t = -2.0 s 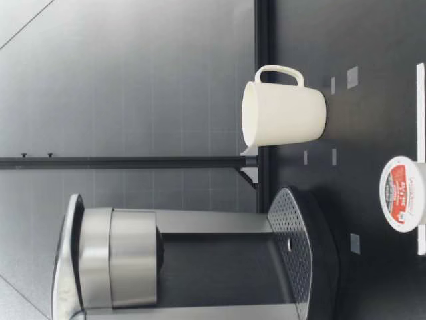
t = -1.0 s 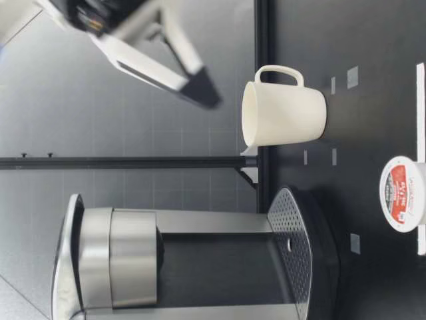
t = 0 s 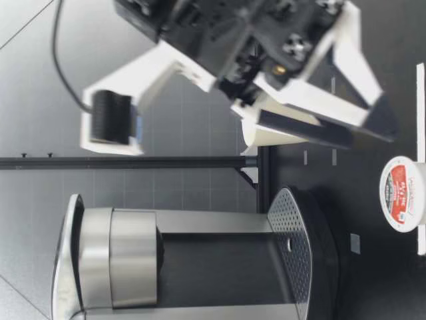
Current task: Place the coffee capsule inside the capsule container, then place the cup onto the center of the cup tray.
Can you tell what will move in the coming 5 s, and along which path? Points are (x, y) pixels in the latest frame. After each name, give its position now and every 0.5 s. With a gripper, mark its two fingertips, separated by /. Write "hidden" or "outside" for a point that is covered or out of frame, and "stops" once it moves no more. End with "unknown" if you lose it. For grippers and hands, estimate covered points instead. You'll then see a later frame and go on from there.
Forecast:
white coffee capsule: (407, 194) (407, 194) (407, 194) (395, 195) (334, 201) (253, 161) (234, 120) (219, 95) (215, 91) stops
right gripper: (394, 136)/(350, 141) (425, 160)/(391, 165) (425, 184)/(397, 186) (410, 204)/(384, 203) (328, 206)/(300, 204) (240, 160)/(225, 158) (221, 115)/(209, 117) (206, 88)/(194, 92) (202, 84)/(190, 88) stops
left gripper: outside outside outside outside outside (91, 276)/(89, 279) (94, 253)/(90, 252) (99, 225)/(90, 222) (99, 223)/(89, 220) (97, 226)/(87, 224) (81, 225)/(72, 224)

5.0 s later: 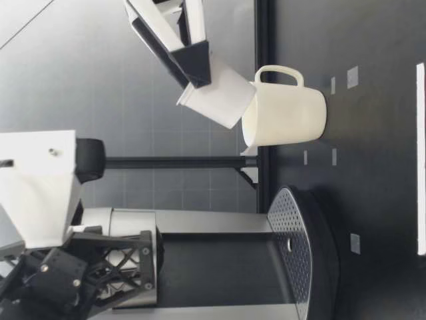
white coffee capsule: (217, 91) (214, 92) (206, 97) (164, 118) (91, 131) (16, 147) (22, 188) (49, 212) (66, 222) (73, 226) (81, 231)
silver coffee machine lid: (80, 259) (64, 259) (55, 261) (44, 264) (33, 268) (33, 268) (33, 268) (33, 268) (33, 268) (35, 268) (37, 267)
right gripper: (204, 85)/(192, 89) (202, 85)/(189, 89) (193, 91)/(181, 92) (146, 111)/(144, 105) (67, 125)/(83, 110) (0, 147)/(0, 129) (1, 194)/(9, 176) (31, 219)/(36, 201) (56, 231)/(57, 213) (66, 238)/(66, 220) (74, 241)/(74, 222)
left gripper: (81, 225)/(72, 224) (41, 233)/(35, 232) (23, 241)/(17, 240) (9, 253)/(3, 252) outside outside outside outside outside outside outside

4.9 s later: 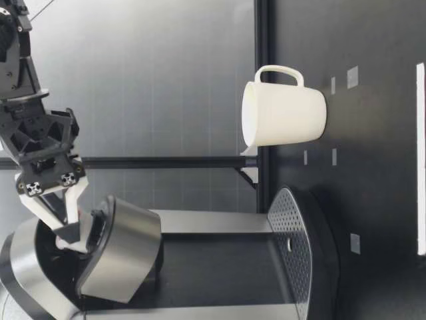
white coffee capsule: (80, 230) (87, 234) (87, 234) (90, 242) (92, 247) hidden hidden hidden hidden hidden hidden
silver coffee machine lid: (37, 267) (37, 267) (37, 267) (43, 265) (51, 263) (63, 260) (76, 259) (83, 259) stops
right gripper: (75, 242)/(75, 223) (69, 236)/(70, 215) (41, 198)/(43, 183) (15, 137)/(16, 126) (0, 98)/(0, 90) (0, 93)/(0, 85) (0, 84)/(0, 76) (13, 76)/(13, 70) (80, 85)/(77, 83) (157, 72)/(151, 76) (216, 66)/(207, 73)
left gripper: outside outside outside outside (13, 256)/(10, 257) (21, 254)/(18, 254) (27, 248)/(24, 248) (3, 253)/(1, 254) (8, 291)/(6, 290) outside outside

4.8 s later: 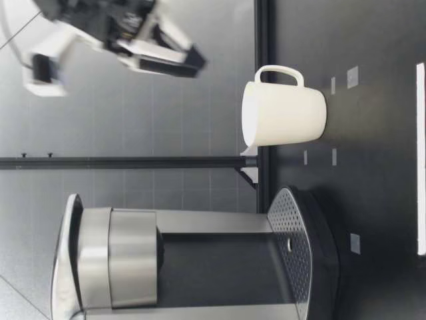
cream mug: (283, 111) (283, 111) (283, 111) (283, 111) (283, 111) (282, 112) (269, 146) (252, 188) (245, 221) (252, 232) (255, 231)
right gripper: (204, 65)/(195, 73) (235, 69)/(224, 75) (262, 73)/(249, 76) (270, 76)/(258, 78) (277, 79)/(267, 80) (279, 80)/(273, 81) (266, 115)/(261, 115) (249, 159)/(246, 157) (243, 191)/(240, 189) (248, 202)/(245, 199) (251, 203)/(245, 196)

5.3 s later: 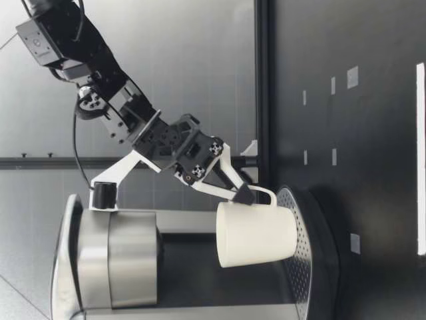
right gripper: (252, 203)/(241, 192) (230, 162)/(221, 156) (215, 143)/(209, 139) (202, 129)/(198, 127) (199, 126)/(196, 124) (203, 122)/(201, 120) (204, 121)/(202, 119) (203, 122)/(201, 120) (202, 123)/(200, 121) stops
left gripper: outside outside outside (25, 269)/(23, 267) (42, 261)/(40, 259) (51, 257)/(50, 255) (54, 255)/(52, 252) (54, 251)/(53, 248) (55, 245)/(53, 242) (55, 240)/(53, 237) (56, 237)/(54, 233)

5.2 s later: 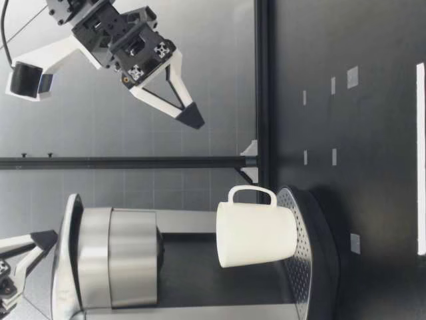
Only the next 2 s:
right gripper: (202, 126)/(199, 124) (204, 127)/(201, 125) (204, 129)/(202, 127) (148, 123)/(148, 120) (91, 116)/(95, 113)
left gripper: (57, 235)/(55, 232) (45, 236)/(43, 233) (31, 236)/(28, 233) outside outside

